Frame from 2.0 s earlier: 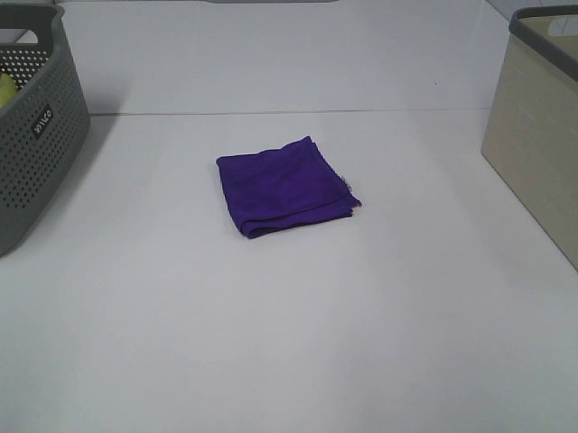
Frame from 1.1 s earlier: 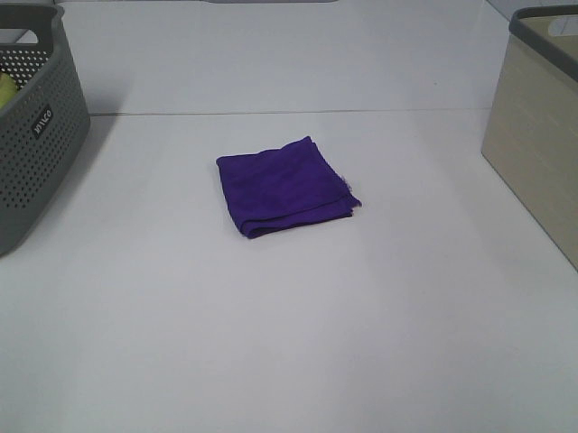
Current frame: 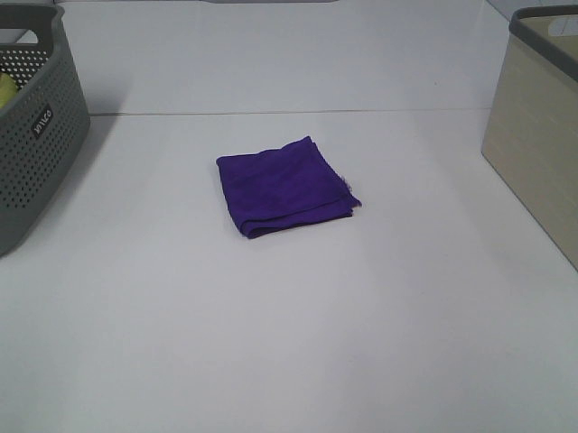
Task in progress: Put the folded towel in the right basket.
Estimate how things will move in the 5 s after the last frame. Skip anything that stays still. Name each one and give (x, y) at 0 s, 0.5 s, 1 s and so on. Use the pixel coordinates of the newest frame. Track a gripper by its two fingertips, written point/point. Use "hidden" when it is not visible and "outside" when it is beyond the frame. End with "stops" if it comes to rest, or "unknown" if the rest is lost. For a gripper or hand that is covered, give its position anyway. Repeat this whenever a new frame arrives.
folded purple towel: (284, 188) (284, 188) (284, 188) (284, 188) (284, 188) (284, 188) (284, 188) (284, 188) (275, 189) (255, 193) (234, 196)
black robot gripper: outside outside outside outside outside (545, 67)/(575, 74) (409, 94)/(494, 100) (337, 148)/(405, 153) (314, 182)/(367, 188) (288, 194)/(322, 199) (262, 206)/(278, 210)

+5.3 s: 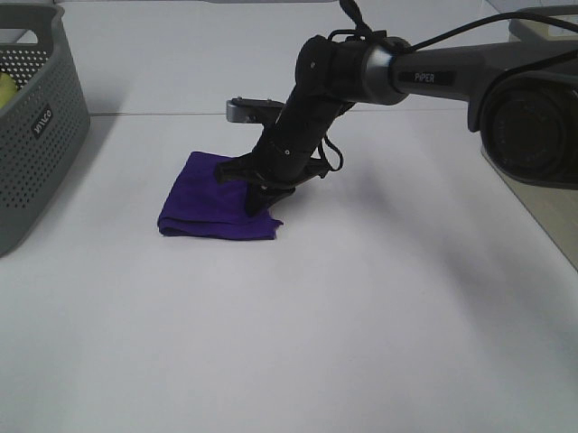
folded purple towel: (223, 198) (262, 115) (301, 32) hidden hidden hidden hidden hidden hidden hidden hidden

